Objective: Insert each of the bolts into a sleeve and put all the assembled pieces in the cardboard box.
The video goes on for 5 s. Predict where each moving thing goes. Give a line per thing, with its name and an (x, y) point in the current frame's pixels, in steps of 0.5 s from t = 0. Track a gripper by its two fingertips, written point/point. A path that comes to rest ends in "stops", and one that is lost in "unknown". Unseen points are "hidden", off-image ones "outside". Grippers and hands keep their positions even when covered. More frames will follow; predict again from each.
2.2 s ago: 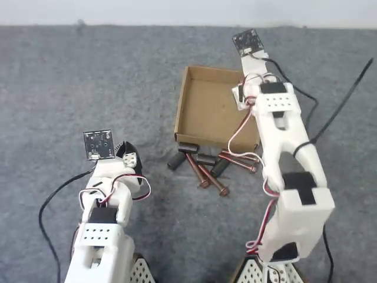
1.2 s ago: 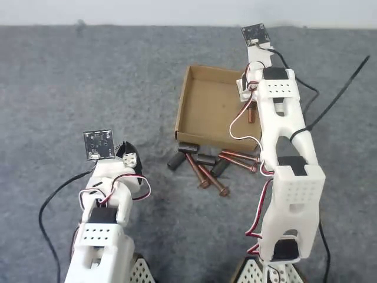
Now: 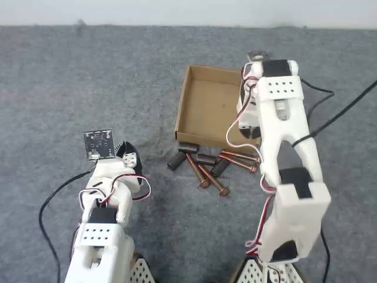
black sleeve: (220, 167) (220, 167) (220, 167) (220, 167) (220, 169) (257, 172) (290, 181) (303, 188) stops
left gripper: (123, 142)/(126, 141) (123, 142)/(126, 141) (123, 142)/(126, 141) (123, 142)/(126, 141) (123, 142)/(126, 141) (123, 142)/(126, 141) (123, 142)/(126, 141) (147, 147)/(151, 147) (181, 164)/(185, 169) (193, 171)/(194, 180) (200, 173)/(197, 186)
right gripper: (246, 136)/(256, 135) (216, 157)/(227, 154) (210, 170)/(225, 167) (212, 172)/(226, 170) (215, 170)/(225, 173) (251, 173)/(261, 176) (284, 182)/(294, 186) (297, 188)/(307, 193) stops

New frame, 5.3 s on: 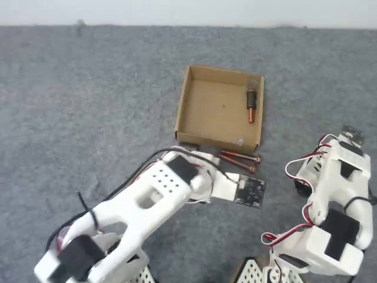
black sleeve: (304, 187) (304, 187) (304, 187) (304, 187) (304, 187) (304, 187) (304, 187) (304, 187) (304, 187) hidden (295, 94)
copper bolt: hidden (214, 180) (214, 180) hidden hidden hidden hidden hidden (140, 136) (113, 153) (110, 157)
left gripper: (204, 175)/(199, 190) (213, 176)/(208, 189) (216, 180)/(210, 186) (215, 176)/(213, 181) (215, 173)/(215, 177) (215, 169)/(217, 173) (200, 150)/(205, 153) (172, 134)/(178, 136) (136, 135)/(142, 135) (110, 152)/(116, 150) (107, 155)/(112, 153)
right gripper: (299, 188)/(308, 192) (299, 188)/(308, 192) (299, 188)/(308, 192) (299, 188)/(308, 192) (299, 188)/(308, 192) (299, 188)/(308, 192) (299, 188)/(308, 192) (299, 188)/(308, 192) (297, 177)/(306, 180) (294, 139)/(305, 142) (288, 93)/(300, 95)

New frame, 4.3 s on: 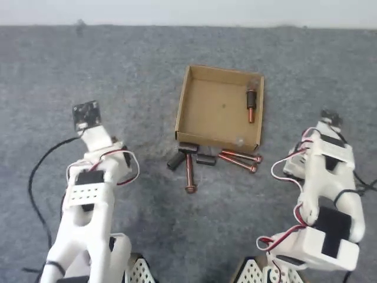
black sleeve: hidden (302, 109) (283, 79) (250, 79) (218, 93) (209, 120) (206, 138) (206, 143) stops
copper bolt: (115, 150) (110, 157) (109, 156) (108, 154) (108, 154) (108, 154) (108, 154) (118, 133) (153, 105) (177, 97) (187, 103)
left gripper: (112, 149)/(118, 147) (107, 155)/(112, 153) (106, 155)/(112, 153) (105, 153)/(111, 151) (105, 153)/(111, 151) (105, 153)/(111, 151) (105, 153)/(111, 151) (114, 130)/(121, 128) (149, 102)/(156, 100) (174, 94)/(181, 94) (184, 100)/(190, 101)
right gripper: (294, 159)/(304, 162) (295, 109)/(306, 111) (275, 76)/(288, 78) (242, 76)/(256, 76) (210, 91)/(224, 90) (202, 118)/(215, 116) (199, 137)/(212, 134) (199, 142)/(213, 139) stops

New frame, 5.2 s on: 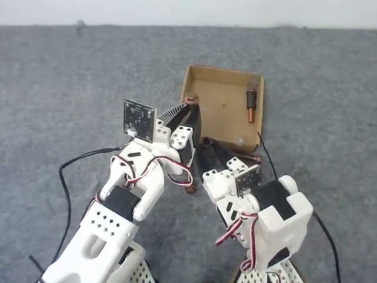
copper bolt: (190, 107) (209, 126) (209, 123) (207, 120) (206, 121) (206, 124) (203, 137) (203, 140) (202, 142) (202, 143) (202, 149)
left gripper: (187, 104)/(194, 105) (205, 124)/(211, 126) (205, 120)/(212, 122) (204, 117)/(211, 119) (203, 118)/(210, 120) (203, 121)/(210, 123) (199, 134)/(206, 137) (198, 137)/(205, 140) (197, 139)/(204, 142) (194, 136)/(207, 142) (191, 135)/(213, 146)

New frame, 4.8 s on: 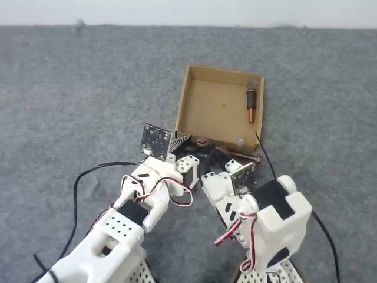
black sleeve: (202, 149) (202, 149) (202, 149) (204, 147) (216, 139) (236, 104) (230, 94) (229, 89) hidden (240, 101) (242, 107)
copper bolt: (202, 149) (202, 149) (202, 149) (204, 147) (216, 139) (236, 104) (231, 97) (230, 94) (239, 103) (241, 107) (243, 112)
left gripper: (191, 136)/(213, 146) (190, 135)/(213, 146) (157, 134)/(170, 138) (125, 136)/(129, 135) (94, 153)/(98, 152) (97, 157)/(100, 156) stops
right gripper: (196, 148)/(209, 146) (196, 148)/(209, 146) (196, 148)/(209, 146) (198, 146)/(211, 144) (209, 137)/(223, 136) (228, 102)/(243, 103) (223, 93)/(237, 92) (224, 92)/(235, 90) (233, 97)/(244, 96) (234, 100)/(246, 98) (234, 97)/(249, 94)

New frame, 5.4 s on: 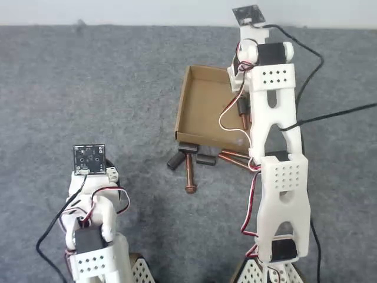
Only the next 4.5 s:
black sleeve: (206, 159) (206, 159) (206, 159) hidden hidden hidden hidden hidden hidden (290, 159)
right gripper: (235, 82)/(250, 79) (222, 113)/(237, 110) (206, 144)/(218, 137) (197, 165)/(204, 152) (202, 168)/(206, 153) (205, 167)/(207, 151) (205, 164)/(208, 152) (211, 152)/(215, 143) (243, 144)/(252, 139) (286, 160)/(296, 161)

